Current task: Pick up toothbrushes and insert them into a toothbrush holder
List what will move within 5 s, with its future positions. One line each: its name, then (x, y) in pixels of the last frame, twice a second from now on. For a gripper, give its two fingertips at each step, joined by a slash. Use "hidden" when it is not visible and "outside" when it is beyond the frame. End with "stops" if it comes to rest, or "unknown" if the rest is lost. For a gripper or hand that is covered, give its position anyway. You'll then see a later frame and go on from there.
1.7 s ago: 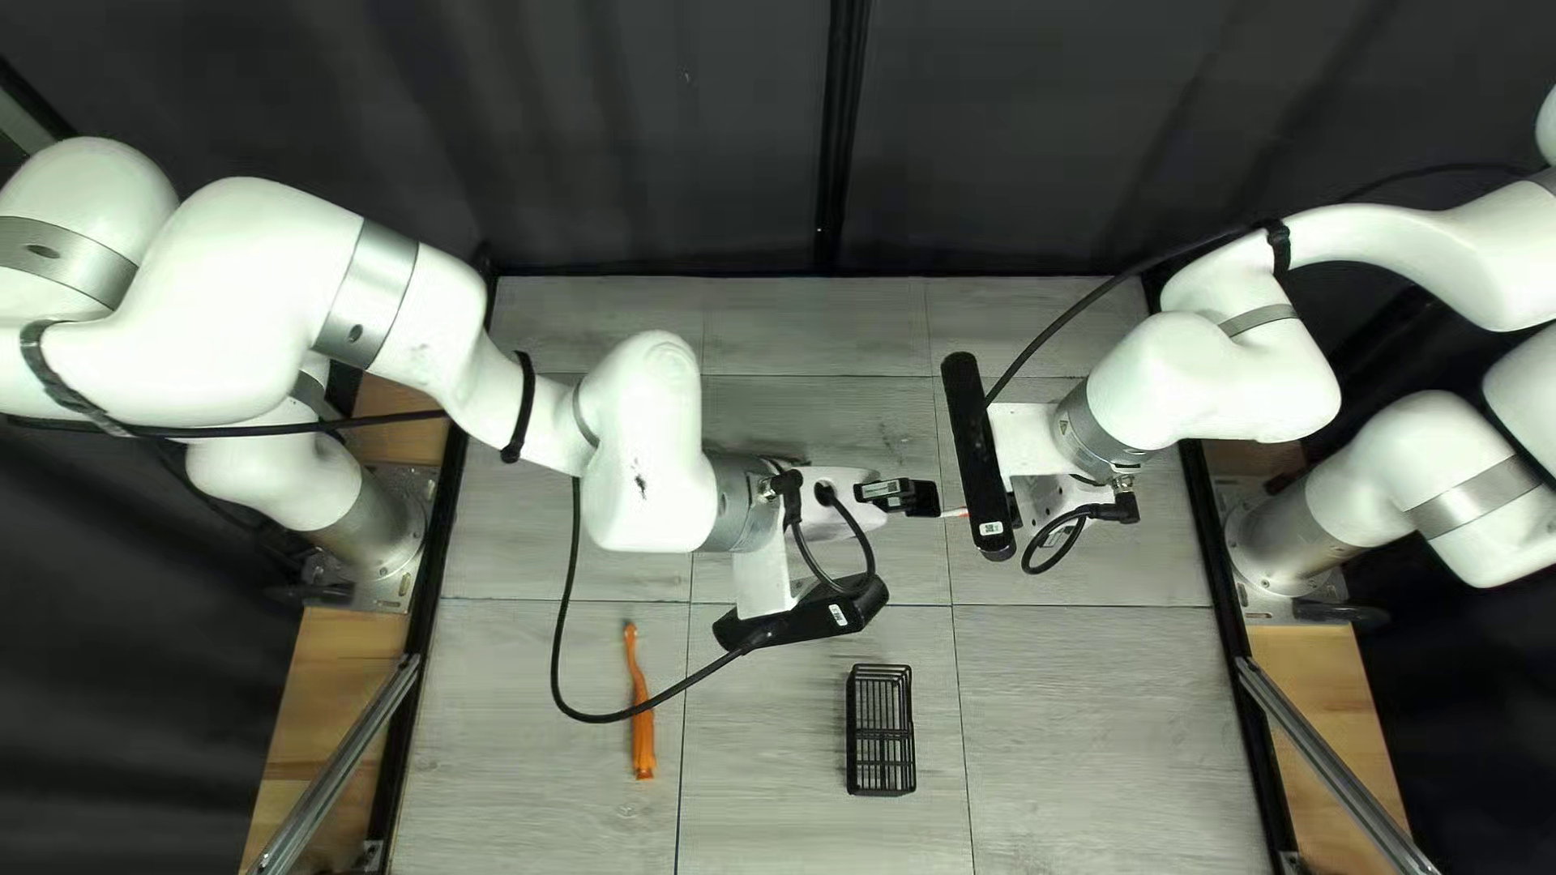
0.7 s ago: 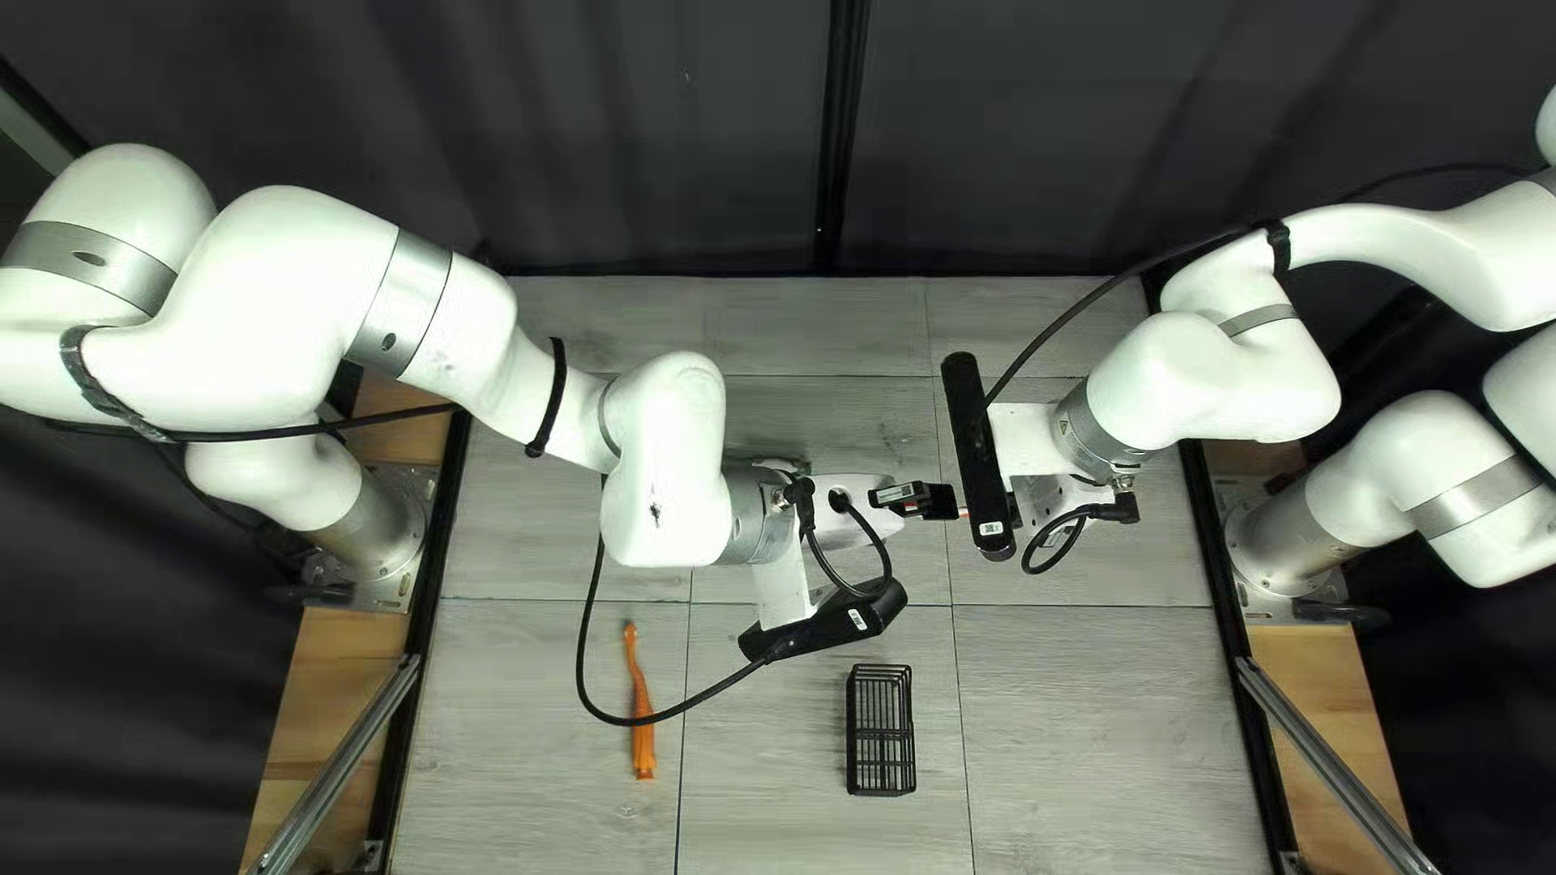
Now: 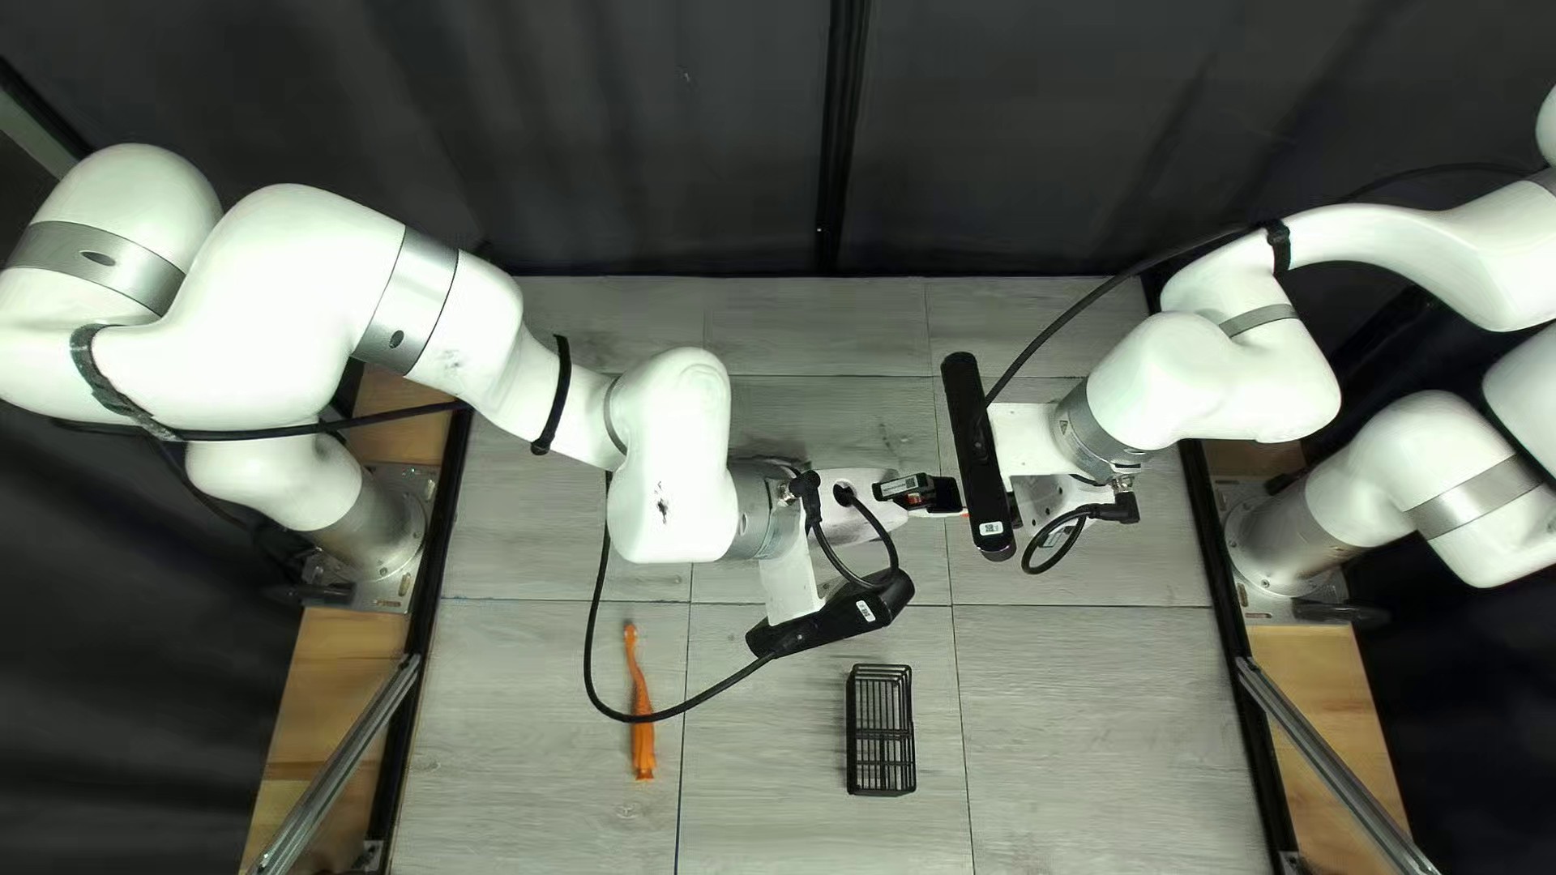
white and orange toothbrush: (982, 510) (982, 510) (982, 510) (978, 511) (952, 519) (883, 542) (815, 548) (775, 573) (742, 595) (742, 606) (742, 617)
robot's left gripper: (939, 485)/(876, 514) (943, 486)/(879, 520) (939, 487)/(884, 518) (922, 501)/(922, 501) (911, 509)/(911, 509) (842, 528)/(842, 528) (776, 541)/(776, 541) (752, 576)/(752, 576) (716, 581)/(716, 581) (697, 613)/(697, 613) (727, 619)/(727, 619)
robot's right gripper: (1006, 510)/(1006, 510) (1006, 510)/(1006, 510) (1006, 510)/(1006, 510) (1006, 510)/(1006, 510) (1019, 549)/(1003, 464) (1019, 549)/(1003, 464) (1019, 549)/(1003, 464) (1019, 549)/(1003, 464) (1027, 526)/(1010, 441) (1053, 459)/(1046, 376) (1040, 316)/(1056, 242)

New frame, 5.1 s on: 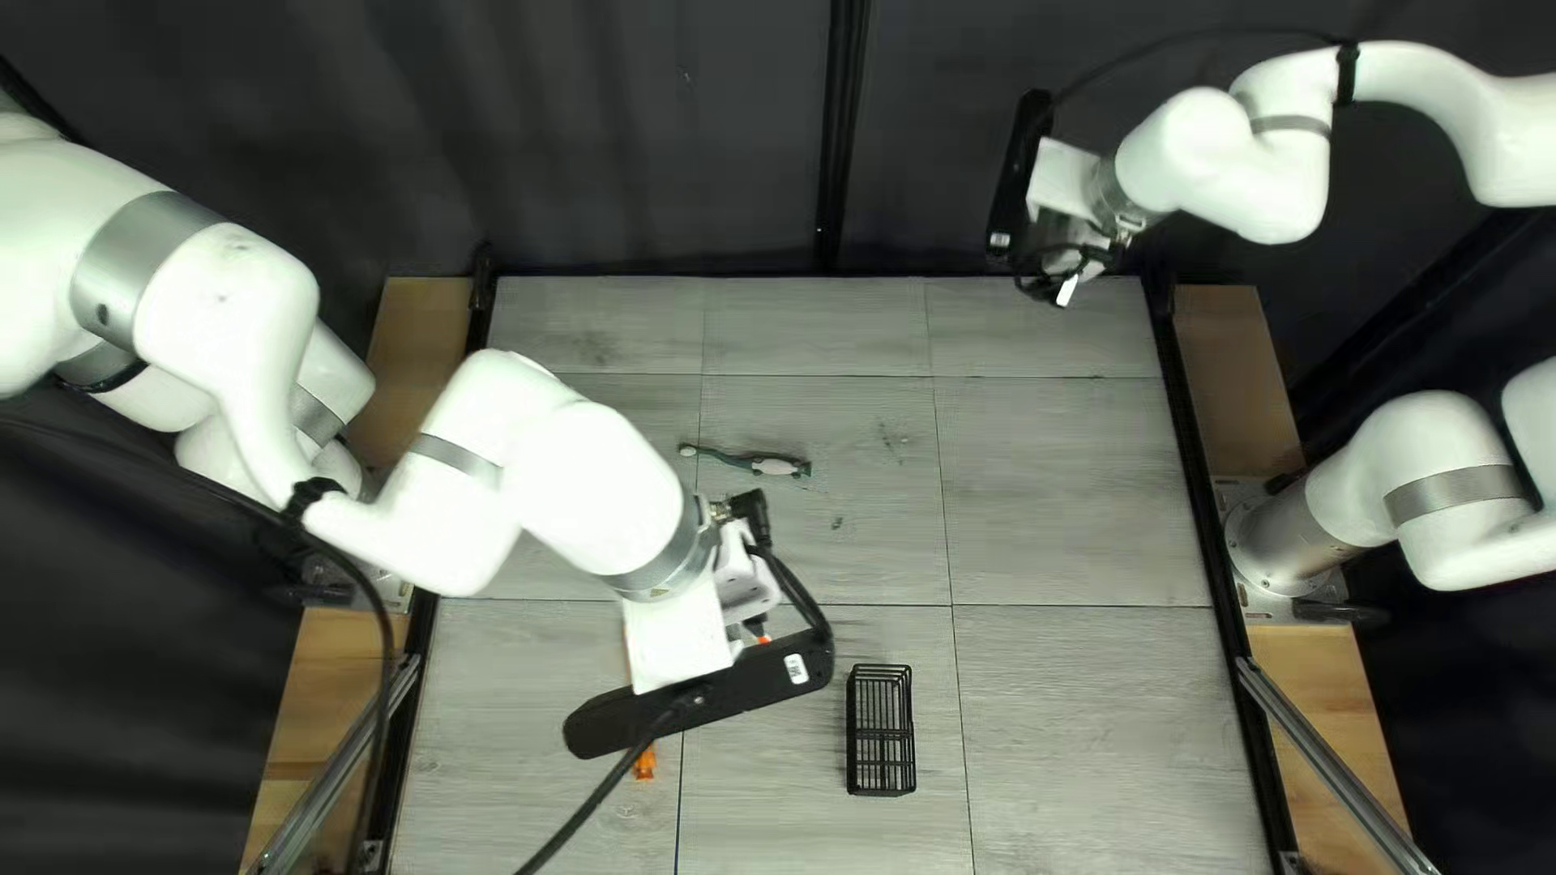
white and orange toothbrush: (742, 620) (821, 650) (841, 681) hidden hidden hidden hidden hidden hidden hidden hidden
robot's left gripper: (740, 618)/(740, 618) (808, 628)/(808, 628) (820, 649)/(820, 649) (834, 683)/(834, 683) (832, 713)/(832, 713) (861, 719)/(861, 719) stops

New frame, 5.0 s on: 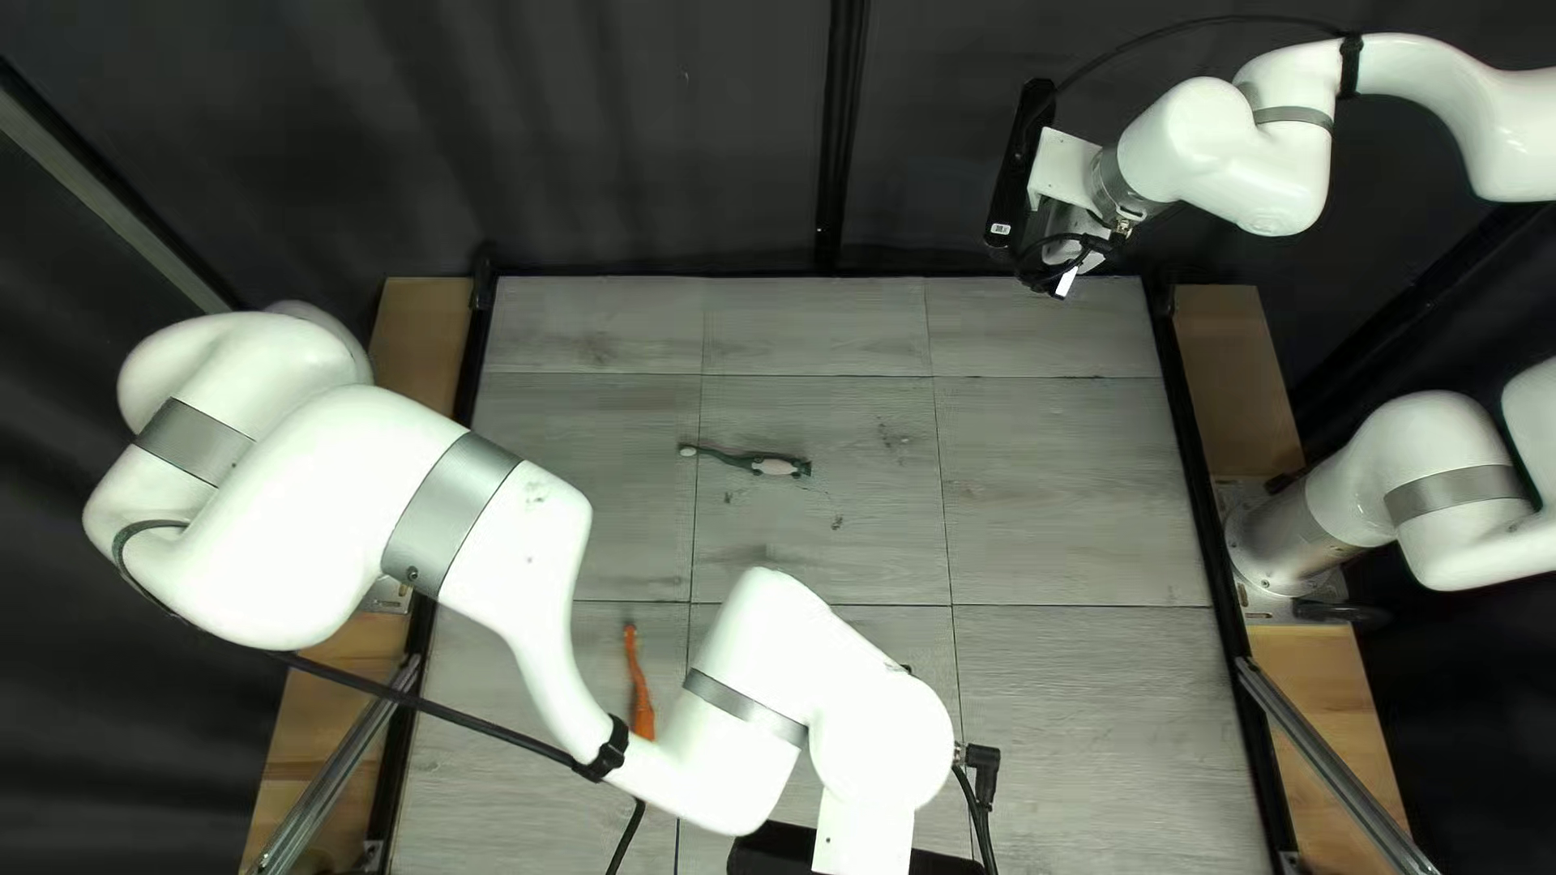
robot's left gripper: (871, 725)/(871, 725) (870, 724)/(870, 724) (875, 729)/(873, 729) (926, 748)/(827, 727) (925, 736)/(826, 717) (945, 734)/(845, 724) (949, 698)/(859, 738) (895, 666)/(822, 731) (815, 575)/(786, 669) (761, 577)/(748, 679) (836, 609)/(837, 709)

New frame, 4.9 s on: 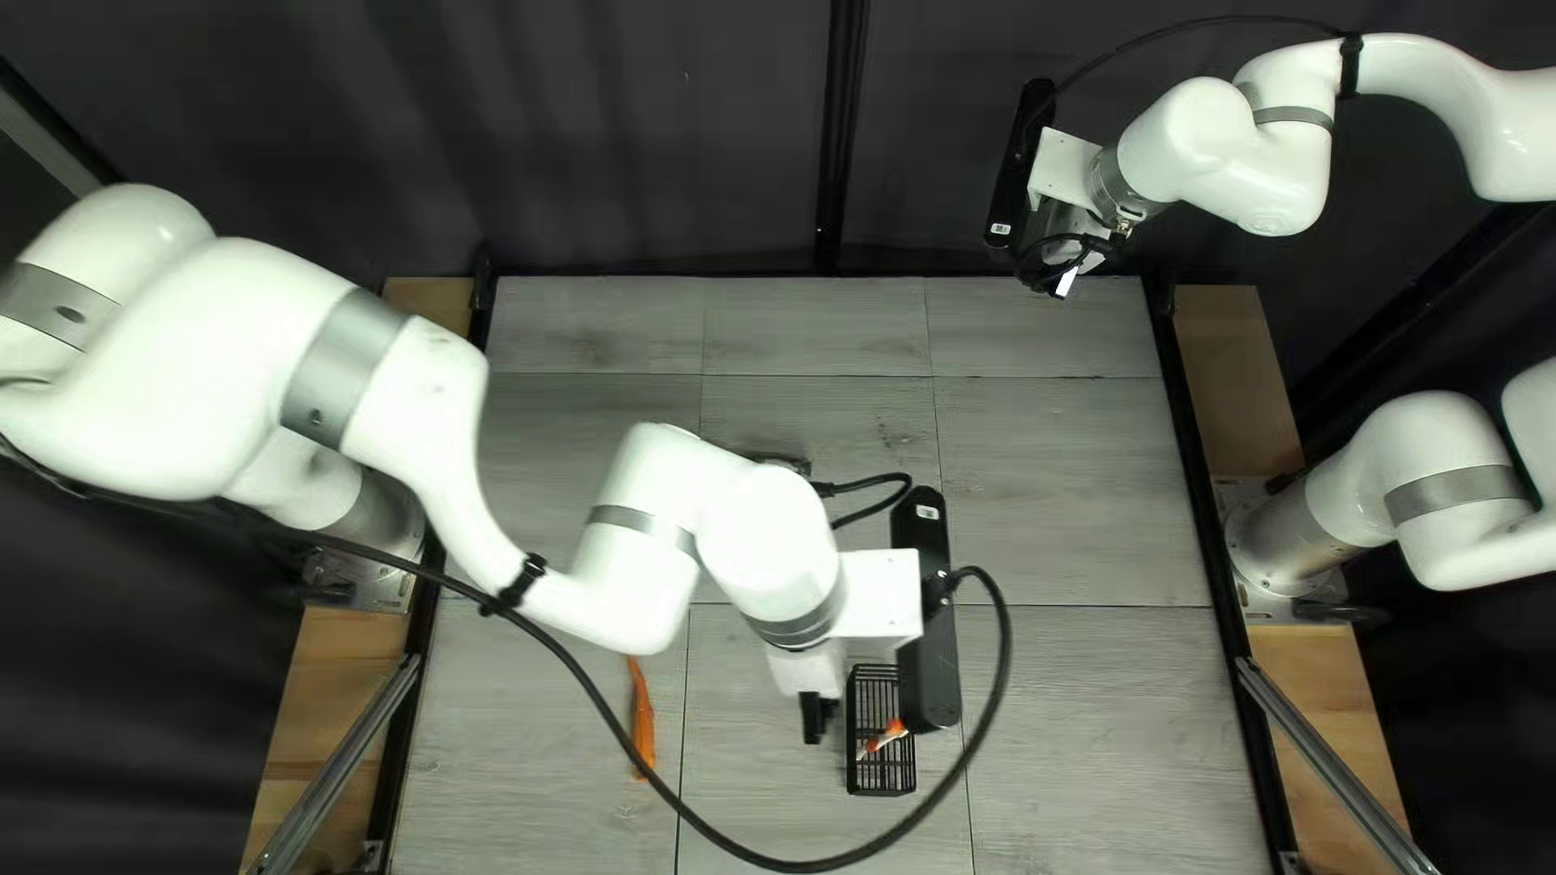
robot's left gripper: (824, 601)/(825, 701) (856, 625)/(852, 724) (779, 601)/(762, 696) (626, 533)/(601, 624) (606, 509)/(587, 600) (606, 509)/(587, 600) (597, 408)/(601, 492) (590, 306)/(614, 372) stops
robot's right gripper: (1037, 276)/(1057, 203) (1037, 276)/(1057, 203) (1037, 276)/(1057, 203) (1037, 276)/(1057, 203) (1027, 295)/(1048, 221) (1048, 431)/(1056, 341) (1056, 479)/(1058, 385) (1056, 479)/(1058, 385) (1035, 534)/(1035, 439) (1042, 568)/(1039, 476) (1001, 689)/(983, 587)

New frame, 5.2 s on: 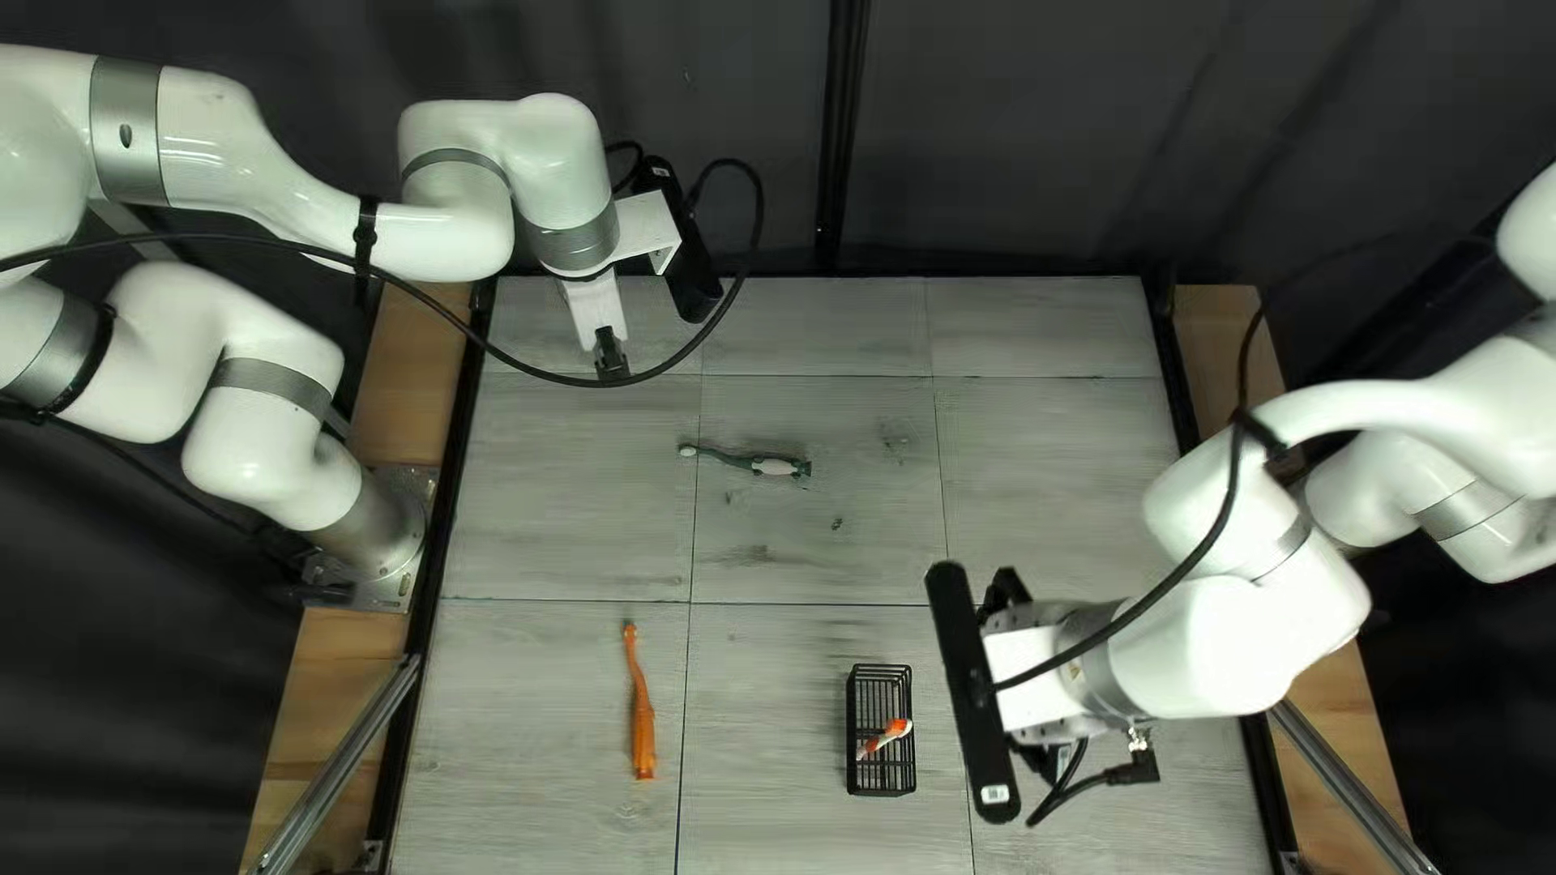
robot's right gripper: (998, 728)/(975, 625) (959, 750)/(935, 651) (927, 765)/(909, 666) (918, 762)/(903, 678) (905, 728)/(902, 716) (909, 736)/(906, 722) (912, 737)/(909, 724) (895, 736)/(893, 726) (895, 745)/(892, 731) (893, 750)/(890, 728) (895, 777)/(885, 708)

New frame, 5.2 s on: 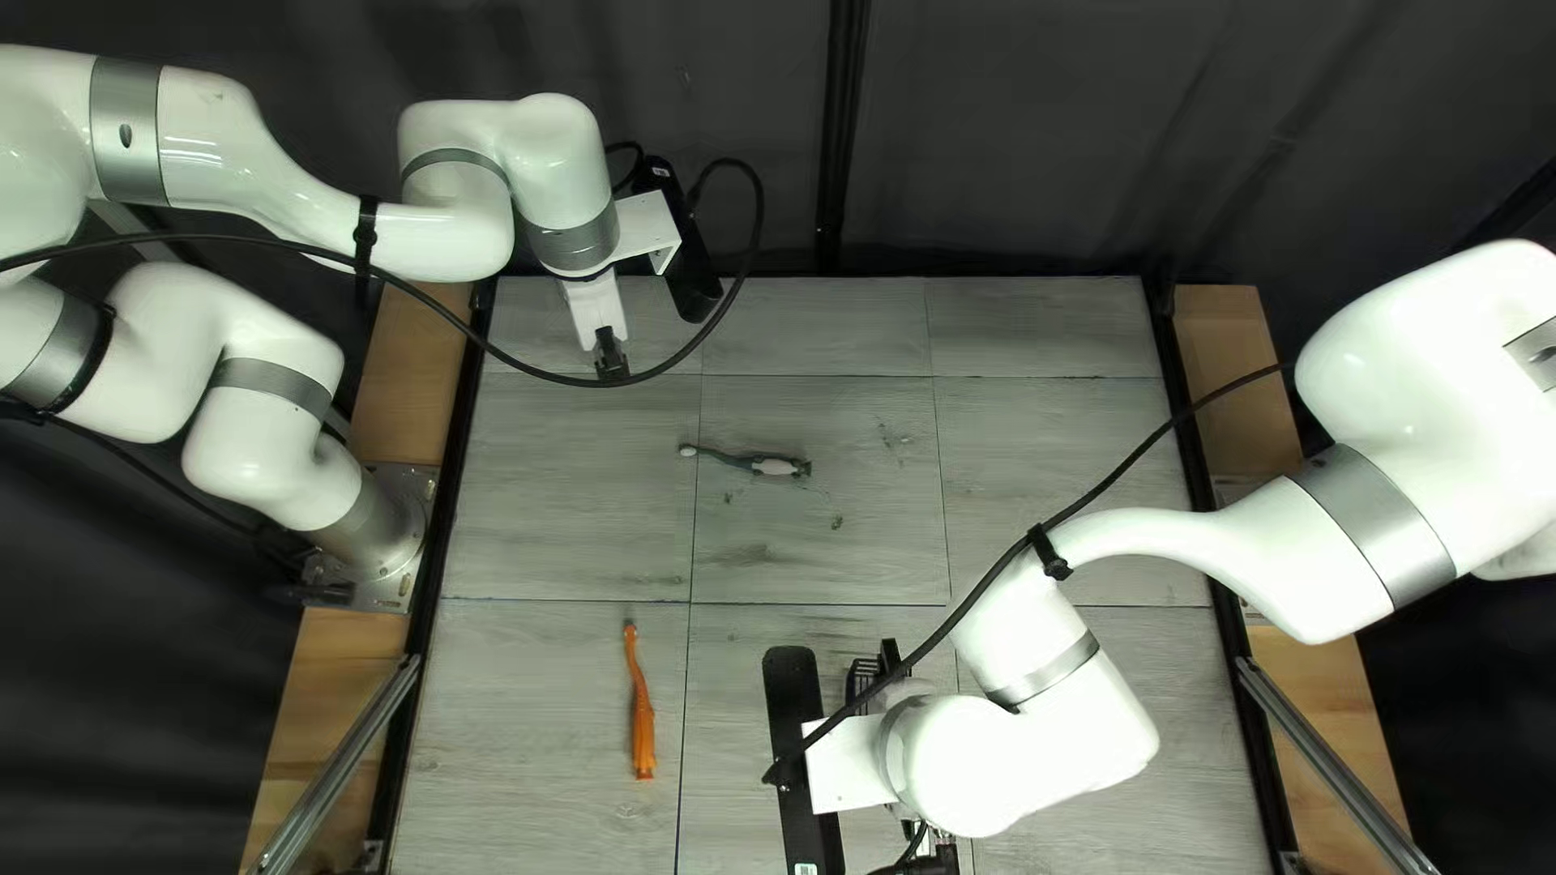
robot's left gripper: (590, 305)/(613, 372) (590, 305)/(613, 372) (590, 305)/(613, 372) (590, 305)/(613, 372) (590, 305)/(613, 372) (590, 305)/(613, 372) (590, 305)/(613, 372) (590, 305)/(613, 372) (590, 305)/(613, 372) (590, 305)/(613, 372) (617, 329)/(634, 396)
robot's right gripper: (895, 776)/(885, 709) (909, 778)/(895, 679) (973, 736)/(947, 631) (1003, 699)/(976, 598) (979, 641)/(997, 547) (970, 647)/(989, 553) (964, 555)/(985, 469) (1043, 540)/(1081, 468) (1128, 701)/(1141, 608) (1194, 779)/(1176, 678) (1195, 791)/(1179, 690)

